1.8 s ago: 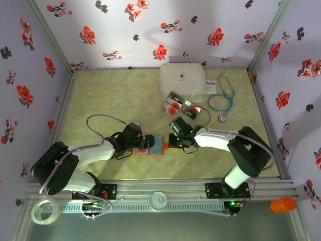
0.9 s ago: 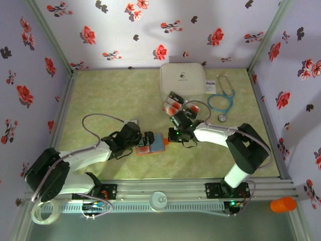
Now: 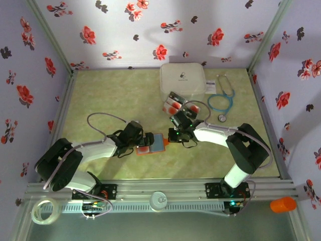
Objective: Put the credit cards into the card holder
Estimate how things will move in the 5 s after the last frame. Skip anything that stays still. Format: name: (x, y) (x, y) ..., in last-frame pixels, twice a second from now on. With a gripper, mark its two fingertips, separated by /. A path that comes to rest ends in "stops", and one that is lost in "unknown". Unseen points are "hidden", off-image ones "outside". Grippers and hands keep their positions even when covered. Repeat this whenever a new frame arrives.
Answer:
orange card holder: (150, 144) (153, 143) (157, 141) (160, 141) (158, 143) (156, 146) (154, 147) stops
robot's left gripper: (135, 140)/(151, 138) (142, 133)/(156, 131) (152, 135)/(165, 133) (160, 132)/(173, 131) (164, 136)/(177, 135) (158, 140)/(173, 139) (151, 136)/(167, 134) (135, 120)/(150, 114) (125, 131)/(141, 126) (128, 135)/(144, 132) (135, 142)/(151, 142)
robot's right gripper: (171, 138)/(172, 138) (171, 138)/(172, 138) (172, 138)/(172, 138) (174, 131)/(180, 132) (187, 132)/(194, 134) (185, 133)/(192, 135) (178, 133)/(185, 135) (156, 137)/(162, 137) (151, 144)/(152, 144) (157, 148)/(157, 148) (156, 148)/(156, 148)

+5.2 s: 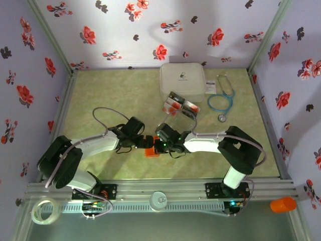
robot's right gripper: (156, 148)/(156, 148) (159, 144)/(159, 144) (163, 141)/(168, 142) (161, 141)/(165, 141) (163, 142)/(164, 142) (161, 143)/(165, 143) (159, 144)/(164, 144) (163, 145)/(164, 145) (160, 144)/(161, 144) (158, 145)/(158, 145) (157, 146)/(157, 146)

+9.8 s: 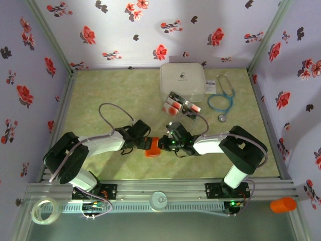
robot's left gripper: (131, 140)/(148, 143) (133, 145)/(150, 149) (135, 145)/(152, 148) (135, 145)/(152, 148) (135, 145)/(152, 148) (135, 145)/(152, 148) (135, 145)/(152, 148) (132, 141)/(149, 144) (130, 145)/(147, 148) (130, 145)/(147, 148) (134, 136)/(152, 139)

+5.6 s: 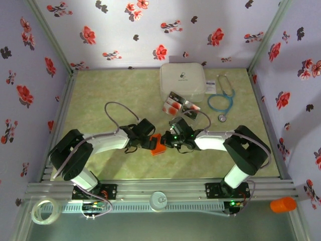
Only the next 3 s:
robot's left gripper: (136, 140)/(153, 143) (136, 139)/(153, 143) (126, 120)/(144, 120) (84, 110)/(103, 106) (84, 119)/(102, 116) (87, 114)/(105, 112) (89, 111)/(106, 110)
robot's right gripper: (161, 142)/(161, 142) (163, 135)/(167, 137) (190, 119)/(204, 127) (232, 111)/(248, 123) (225, 115)/(242, 122) (221, 112)/(238, 117) (220, 110)/(237, 115)

